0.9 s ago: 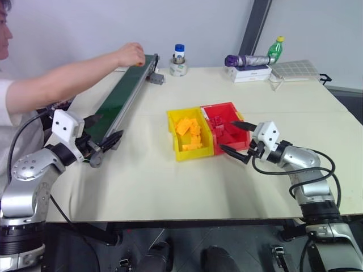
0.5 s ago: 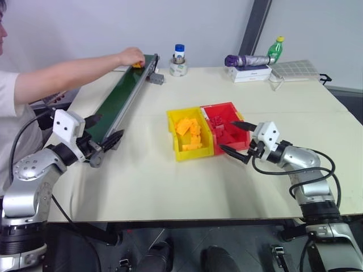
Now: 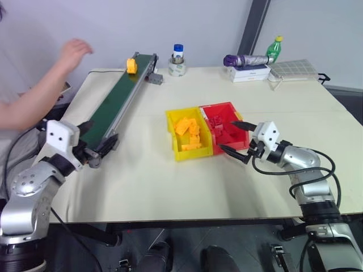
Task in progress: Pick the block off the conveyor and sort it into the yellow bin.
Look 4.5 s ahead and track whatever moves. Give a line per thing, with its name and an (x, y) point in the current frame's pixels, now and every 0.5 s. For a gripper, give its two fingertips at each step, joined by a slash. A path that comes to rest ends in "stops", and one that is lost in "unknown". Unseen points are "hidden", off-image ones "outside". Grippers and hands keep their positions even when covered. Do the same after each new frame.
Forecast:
yellow block: (132, 66) (130, 72) (124, 79) (119, 86) (113, 95) (107, 103) (100, 112) (109, 114) (157, 122) (187, 130)
left gripper: (93, 121)/(119, 134) (54, 144)/(86, 145) (58, 142)/(89, 144) (62, 141)/(92, 143) (65, 127)/(95, 130) (75, 110)/(103, 112) (83, 111)/(104, 113) (100, 111)/(117, 112) (151, 109)/(169, 113) (180, 105)/(201, 113)

